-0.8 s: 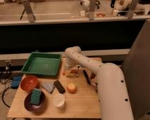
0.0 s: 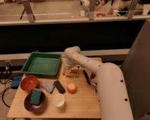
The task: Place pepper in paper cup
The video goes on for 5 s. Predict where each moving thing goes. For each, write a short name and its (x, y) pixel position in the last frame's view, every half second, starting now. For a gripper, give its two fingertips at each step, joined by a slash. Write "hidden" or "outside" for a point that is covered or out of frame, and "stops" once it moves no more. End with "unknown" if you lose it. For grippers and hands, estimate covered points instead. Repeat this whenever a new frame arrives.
red chili pepper: (69, 72) (70, 72) (71, 72) (72, 72) (73, 72) (74, 71) (75, 71) (76, 71) (77, 71) (78, 72) (79, 73)
robot's right gripper: (65, 76)/(62, 69) (66, 76)/(63, 69) (66, 75)/(64, 71) (65, 74)/(64, 72) (69, 70)/(69, 70) (71, 70)/(70, 69) (71, 69)/(71, 69) (72, 70)/(72, 69) (73, 72)/(73, 70) (74, 73)/(73, 70) (74, 74)/(73, 71)

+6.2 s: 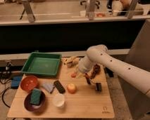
red chili pepper: (79, 74) (79, 75) (76, 78) (72, 82) (62, 85) (53, 87) (50, 89) (49, 92) (49, 95) (49, 96) (51, 96)
robot's right gripper: (75, 75)/(75, 74) (75, 76)/(74, 75) (73, 78)/(73, 77) (69, 81)/(69, 80) (61, 84)/(60, 83) (51, 87)/(50, 85) (47, 89)/(46, 88) (46, 93)/(45, 92) (45, 96)/(45, 94) (46, 97)/(45, 96) (48, 96)/(48, 95)

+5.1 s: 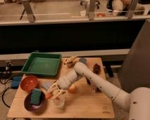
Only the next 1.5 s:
red chili pepper: (51, 96) (54, 97) (56, 97) (56, 97)
robot's right gripper: (49, 96)/(48, 95) (51, 97)/(51, 96) (53, 99)/(51, 95) (58, 103)/(49, 90)

